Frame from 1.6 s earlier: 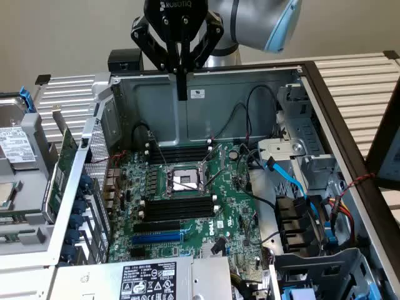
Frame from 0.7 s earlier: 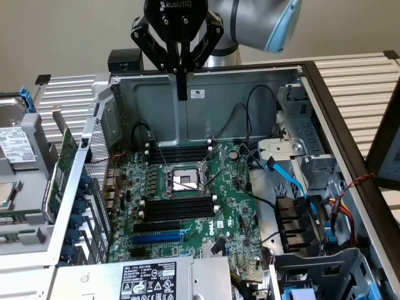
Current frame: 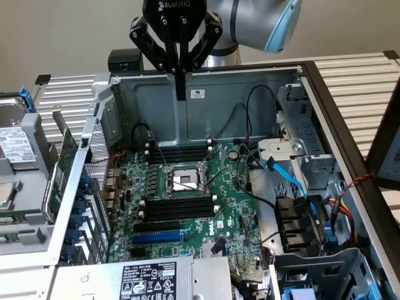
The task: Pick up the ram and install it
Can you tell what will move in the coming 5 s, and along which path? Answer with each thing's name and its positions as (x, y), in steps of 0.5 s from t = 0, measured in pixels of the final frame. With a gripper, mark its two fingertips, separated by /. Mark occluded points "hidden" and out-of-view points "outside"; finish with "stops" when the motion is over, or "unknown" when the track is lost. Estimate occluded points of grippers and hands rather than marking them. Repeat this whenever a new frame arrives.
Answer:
black two-finger gripper: (179, 100)/(184, 100) (169, 101)/(174, 101) (157, 102)/(162, 102) (143, 104)/(148, 104) (128, 106)/(133, 105) (112, 108)/(117, 107) (97, 109)/(102, 109) (81, 111)/(86, 111) (65, 114)/(70, 113) (49, 116)/(54, 115) (33, 118)/(38, 118)

